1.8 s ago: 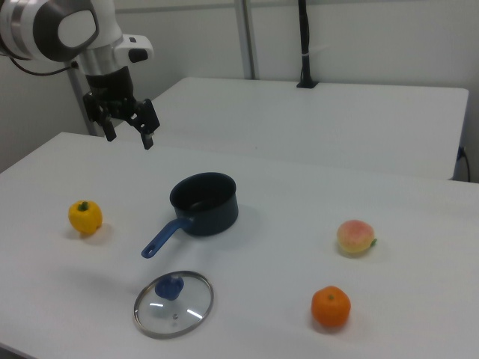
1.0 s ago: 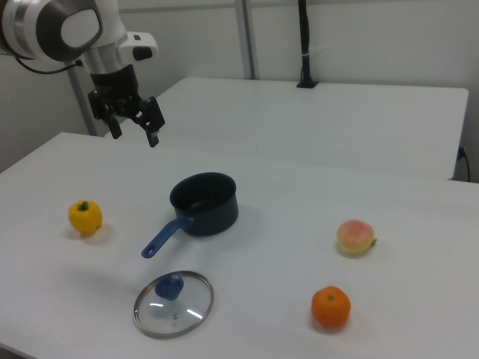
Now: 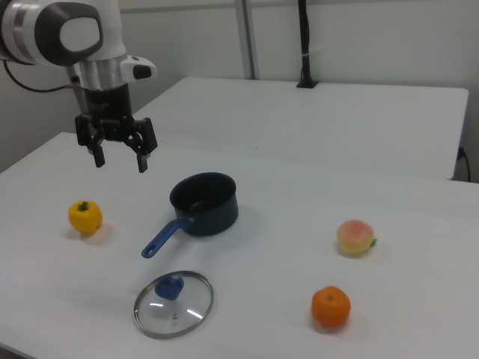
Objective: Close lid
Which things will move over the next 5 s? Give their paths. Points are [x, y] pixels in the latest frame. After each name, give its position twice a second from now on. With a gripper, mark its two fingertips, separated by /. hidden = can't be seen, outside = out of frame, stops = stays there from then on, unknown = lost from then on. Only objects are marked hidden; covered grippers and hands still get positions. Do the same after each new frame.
glass lid with blue knob: [174, 304] [174, 304] [174, 304] [174, 304] [174, 304] [173, 304] [173, 304] [178, 299] [194, 285] [209, 272] [211, 240]
gripper: [143, 171]/[105, 166] [131, 204]/[90, 200] [145, 234]/[103, 231] [175, 252]/[135, 249] [187, 277]/[149, 273] [188, 285]/[151, 282] [188, 290]/[156, 288] [186, 292]/[160, 290] [195, 298]/[169, 295] [224, 286]/[196, 283] [230, 223]/[201, 221]

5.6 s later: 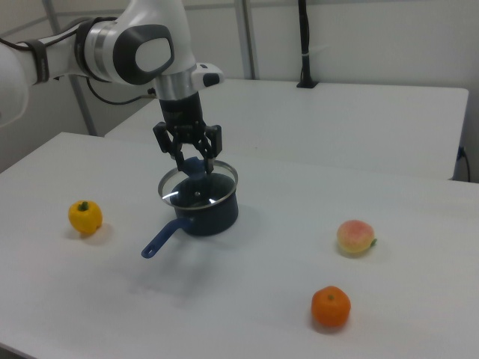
gripper: [211, 173]/[185, 171] [203, 175]/[180, 175] [201, 175]/[180, 176] [205, 177]/[183, 178] [206, 176]/[184, 177] [206, 176]/[185, 177] [208, 176]/[187, 177] [213, 179]/[191, 180] [217, 176]/[186, 177] [207, 155]/[176, 155] [164, 138]/[134, 130]

